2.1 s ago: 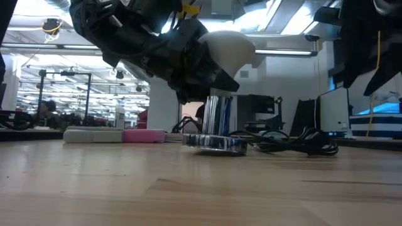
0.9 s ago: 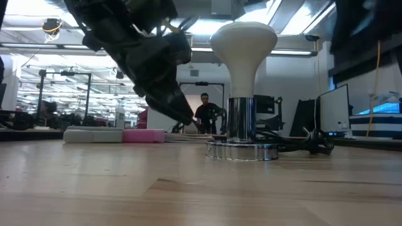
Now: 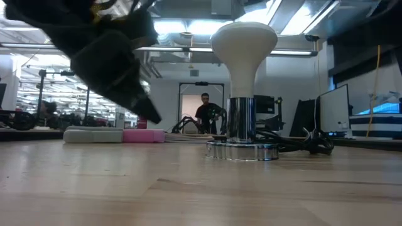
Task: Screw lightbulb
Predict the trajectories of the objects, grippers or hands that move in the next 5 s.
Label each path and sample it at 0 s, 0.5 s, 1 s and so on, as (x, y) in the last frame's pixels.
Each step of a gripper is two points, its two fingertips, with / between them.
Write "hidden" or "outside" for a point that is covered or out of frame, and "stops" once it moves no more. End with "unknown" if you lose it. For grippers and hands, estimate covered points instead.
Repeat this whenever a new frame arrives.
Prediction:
robot's left gripper: (160, 116)/(163, 118) (152, 111)/(157, 110) (155, 114)/(164, 111) (154, 114)/(162, 113) stops
robot's right gripper: (334, 37)/(329, 38) (300, 82)/(297, 82) (287, 95)/(286, 97) (288, 96)/(286, 97) (282, 89)/(281, 91) (271, 88)/(272, 90) (270, 78)/(268, 85) (245, 87)/(245, 88) (231, 79)/(225, 83) (230, 73)/(221, 76) (227, 75)/(221, 76)

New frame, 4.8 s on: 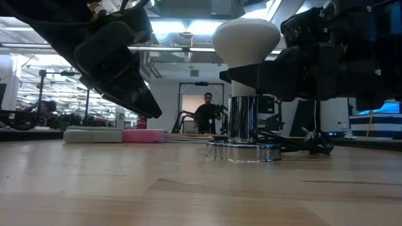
white light bulb: (245, 53) (248, 49) (244, 50) (235, 50) (229, 47) (230, 40) (233, 26) (236, 11) hidden hidden hidden
chrome lamp socket base: (243, 134) (244, 132) (241, 132) (234, 132) (229, 132) (227, 127) (224, 114) (221, 101) (199, 65) (191, 53) (188, 39)
bundled black power cord: (286, 141) (285, 141) (285, 141) (281, 141) (277, 141) (272, 141) (265, 141) (258, 141) (235, 139) (225, 139) (226, 141)
robot's left gripper: (155, 113)/(161, 113) (155, 113)/(161, 113) (155, 113)/(161, 113) (155, 113)/(161, 113) (155, 113)/(161, 113) (156, 115)/(165, 112) (174, 106)/(182, 94) (193, 84)/(202, 68) (207, 67)/(214, 51) (211, 56)/(215, 44) (211, 41)/(206, 24)
robot's right gripper: (229, 73)/(221, 76) (226, 75)/(222, 77) (225, 84)/(222, 84) (215, 78)/(214, 79) (207, 78)/(205, 78) (207, 75)/(205, 76) (209, 58)/(205, 59) (211, 35)/(207, 40) (196, 3)/(194, 13) outside outside

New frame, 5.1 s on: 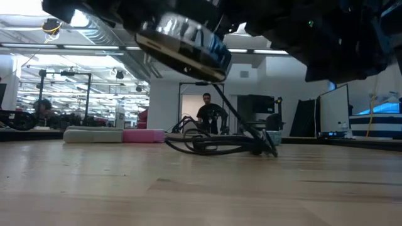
chrome lamp socket base: (187, 36) (178, 23) (170, 11) (164, 7) (157, 4) (157, 3) (175, 11) (198, 25) (208, 36) (218, 47) (219, 50)
bundled black power cord: (226, 141) (236, 143) (244, 145) (237, 144) (227, 144) (227, 146) (231, 142) (233, 140) (225, 139) (218, 138) (216, 137)
robot's left gripper: (212, 31)/(205, 10) outside outside outside outside outside outside (234, 36)/(231, 13) (233, 52)/(239, 35) stops
robot's right gripper: outside outside outside outside outside outside outside outside/(286, 10) (277, 13)/(268, 28) (233, 20)/(230, 33) (241, 7)/(232, 26)

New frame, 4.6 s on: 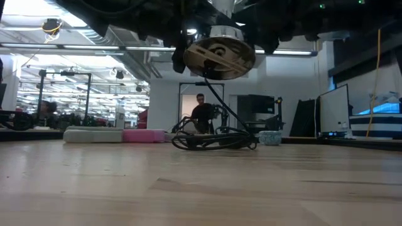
chrome lamp socket base: (220, 50) (219, 50) (219, 51) (219, 53) (219, 55) (219, 52) (219, 52) (213, 36) (199, 17) (191, 5) (188, 6)
bundled black power cord: (216, 137) (216, 137) (215, 137) (215, 137) (215, 137) (215, 137) (215, 137) (220, 139) (230, 136) (236, 136) (234, 138)
robot's left gripper: (233, 49)/(239, 32) (233, 49)/(238, 34) (233, 49)/(238, 34) (232, 50)/(238, 35) (232, 51)/(237, 36) (232, 48)/(238, 33) (232, 48)/(238, 34) (236, 33)/(235, 12) (232, 10)/outside outside outside
robot's right gripper: (232, 15)/(229, 30) (237, 10)/(230, 28) (227, 5)/(224, 25) (219, 4)/(217, 25) (218, 11)/(218, 30) (219, 5)/(217, 23) (220, 4)/(218, 17) outside outside outside outside

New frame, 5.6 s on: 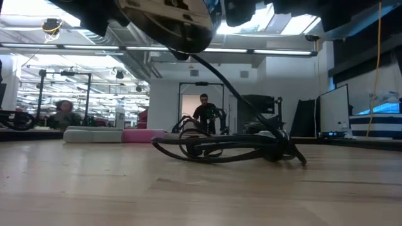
chrome lamp socket base: (172, 13) (185, 18) (201, 28) (214, 34) (221, 35) (222, 36) (218, 43) (216, 48) (214, 53) (212, 58) (210, 55)
bundled black power cord: (234, 144) (237, 143) (235, 141) (230, 140) (226, 139) stops
robot's left gripper: outside (220, 8)/outside (228, 20)/outside (233, 36)/(233, 13) (237, 30)/(239, 8) (236, 32)/(239, 13) (235, 38)/(237, 20) (232, 45)/(235, 28) (232, 56)/(235, 40) (232, 56)/(235, 40) (232, 52)/(232, 34)
robot's right gripper: outside outside (283, 11)/(256, 24) (306, 48)/(295, 51) (297, 20)/(292, 33) outside/(265, 12) outside/(230, 19) outside/(192, 10) outside/(188, 20) outside/(189, 15) outside/(191, 11)

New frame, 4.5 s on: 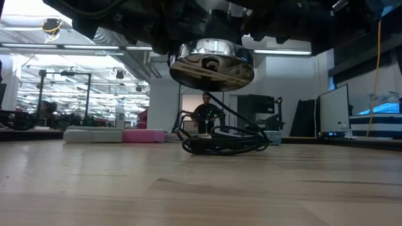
chrome lamp socket base: (212, 58) (210, 55) (206, 49) (199, 28) (192, 8) (182, 2) (173, 1) (171, 1) (173, 1) (182, 2) (201, 11)
robot's left gripper: (232, 56)/(235, 40) (232, 52)/(232, 34) (231, 47)/(230, 27) (231, 13)/outside outside outside outside outside outside outside outside
robot's right gripper: outside/(189, 15) outside/(191, 11) outside/(195, 2) outside outside outside outside outside outside outside/(349, 1) (358, 5)/(325, 26)

